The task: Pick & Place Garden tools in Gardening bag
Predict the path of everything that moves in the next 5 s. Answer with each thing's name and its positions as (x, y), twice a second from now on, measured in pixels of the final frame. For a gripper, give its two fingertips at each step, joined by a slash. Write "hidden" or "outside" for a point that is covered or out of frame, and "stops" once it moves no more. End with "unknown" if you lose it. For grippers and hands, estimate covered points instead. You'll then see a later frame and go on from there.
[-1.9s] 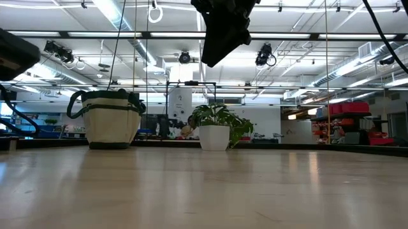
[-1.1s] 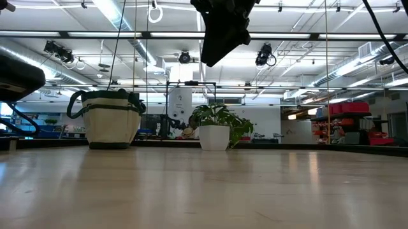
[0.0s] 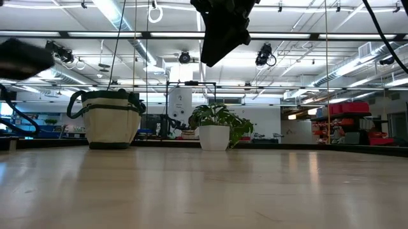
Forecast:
hand rake with wooden handle: hidden (27, 15) (26, 1) (61, 3) (76, 14) (78, 21) (79, 32) (91, 35) (106, 41) (113, 59) (119, 77)
robot's left gripper: outside (29, 5)/outside outside outside (90, 3)/(91, 1) (88, 18)/(91, 17) (85, 28)/(89, 27) (93, 36)/(96, 35) (111, 33)/(114, 32) (116, 54)/(119, 53) (124, 72)/(126, 71)
robot's right gripper: (203, 64)/(208, 67) (202, 64)/(208, 67) (197, 59)/(203, 64) (193, 56)/(199, 61) (182, 48)/(187, 53) (176, 45)/(182, 48) (173, 41)/(178, 44) stops

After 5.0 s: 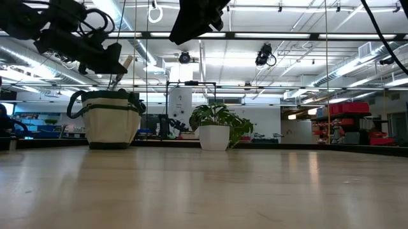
hand rake with wooden handle: (119, 77) (120, 90) (117, 99) hidden (123, 112) (123, 108) (120, 104) (118, 102) hidden hidden hidden
robot's left gripper: (124, 72)/(126, 71) (126, 87)/(128, 87) (124, 95)/(126, 94) (126, 102)/(128, 101) (134, 108)/(137, 107) (134, 97)/(137, 95) (126, 92)/(129, 90) (125, 93)/(128, 91) (123, 95)/(129, 90) (127, 72)/(130, 65) (118, 39)/(115, 26)

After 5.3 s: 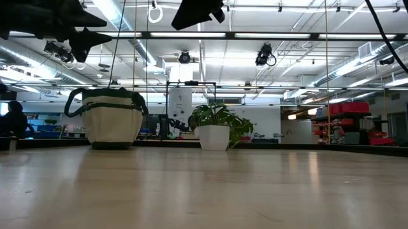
robot's left gripper: (110, 39)/(105, 25) (106, 52)/(100, 39) (107, 46)/(98, 33) (107, 51)/(99, 39) (109, 52)/(101, 43) (108, 52)/(100, 42) (108, 52)/(100, 42) (108, 52)/(100, 42) (108, 52)/(100, 42) (108, 52)/(100, 41) (103, 34)/(94, 21)
robot's right gripper: (172, 30)/(175, 31) (178, 31)/(180, 33) (217, 28)/(218, 32) (254, 40)/(254, 44) (269, 51)/(269, 55) (269, 52)/(269, 55) (269, 51)/(269, 55) (269, 51)/(269, 55) (269, 51)/(269, 55) (270, 51)/(270, 54) (296, 54)/(295, 57)

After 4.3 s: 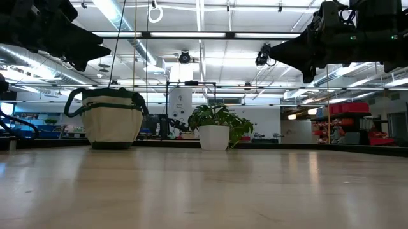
robot's left gripper: (108, 52)/(100, 42) (106, 44)/(98, 33) (107, 36)/(98, 24) (108, 58)/(100, 49) (108, 58)/(100, 48) (111, 61)/(104, 52) (114, 67)/(111, 59) (114, 67)/(111, 60) (113, 66)/(110, 58) (108, 59)/(99, 49) (108, 59)/(99, 49)
robot's right gripper: (269, 51)/(269, 55) (287, 42)/(286, 46) (303, 47)/(302, 50) (332, 3)/(329, 8) outside/(333, 2) (316, 44)/(316, 47) (317, 60)/(315, 62) stops

